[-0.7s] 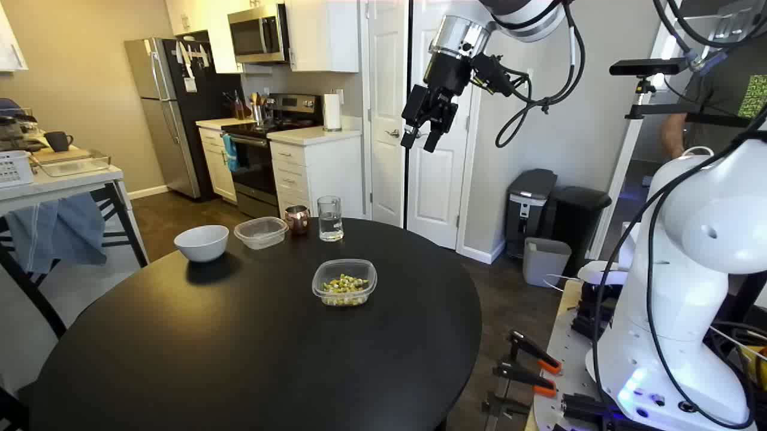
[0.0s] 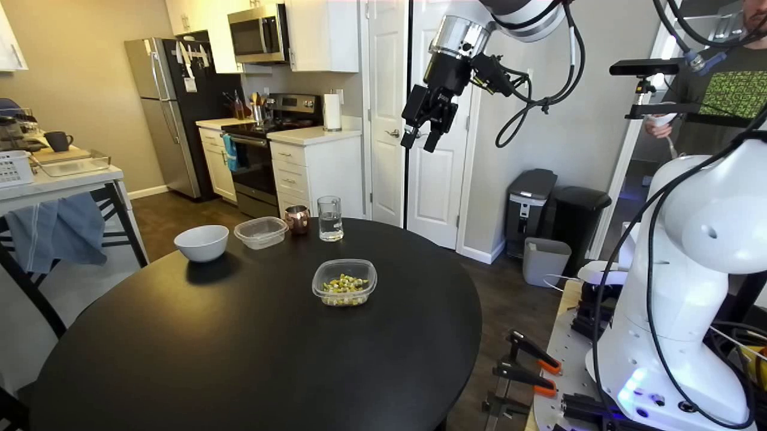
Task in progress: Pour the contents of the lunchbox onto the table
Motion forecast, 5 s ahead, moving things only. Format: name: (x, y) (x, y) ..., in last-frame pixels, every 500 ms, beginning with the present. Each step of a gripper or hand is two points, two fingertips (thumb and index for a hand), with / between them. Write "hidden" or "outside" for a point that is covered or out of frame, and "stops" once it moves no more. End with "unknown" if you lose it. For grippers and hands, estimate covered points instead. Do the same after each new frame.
human hand on the left: (669, 127)/(656, 133) (644, 153)/(630, 159) (620, 180)/(604, 186) (637, 190)/(622, 197) (636, 204)/(626, 214) (634, 207)/(624, 218) outside (623, 166)/(611, 175) (622, 165)/(610, 174) (619, 167)/(607, 176) (612, 178)/(598, 185)
gripper: (428, 151)/(406, 148) (409, 172)/(385, 171) (375, 207)/(347, 209) (341, 235)/(311, 243) (357, 262)/(338, 280) (397, 267)/(395, 291) (379, 236)/(378, 263) (379, 248)/(375, 276) (377, 245)/(372, 274) (359, 255)/(355, 284) (361, 291)/(358, 320)

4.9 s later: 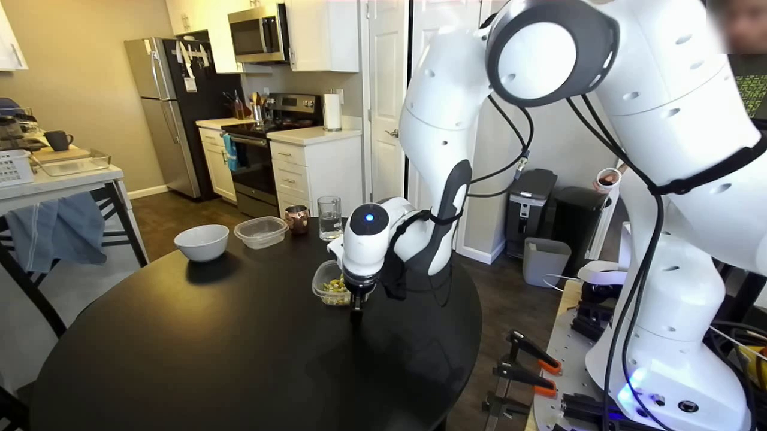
clear plastic lunchbox: (344, 283) (342, 277) (340, 272) (331, 262) (321, 247) (289, 238) (242, 215) (203, 203) (181, 205) (175, 185) (175, 162)
yellow wrapped candies: (344, 289) (342, 283) (339, 278) (330, 268) (319, 254) (291, 249) (249, 232) (224, 232) (236, 279) (258, 313) (262, 311)
human hand on the left: (612, 178)/(598, 186) (612, 174)/(600, 181) (612, 169)/(603, 176) (607, 164)/(596, 171) (599, 156)/(586, 162) (596, 146)/(583, 151) (596, 152)/(586, 157) (597, 160)/(587, 165) outside outside outside
gripper: (357, 287)/(354, 317) (359, 291)/(358, 308) (347, 291)/(347, 294) (342, 285)/(342, 288) (319, 261)/(318, 263) (290, 258)/(288, 259) (219, 220)/(217, 220) (197, 199)/(195, 198) (166, 218)/(165, 217) (176, 196)/(175, 195) (165, 133)/(164, 132)

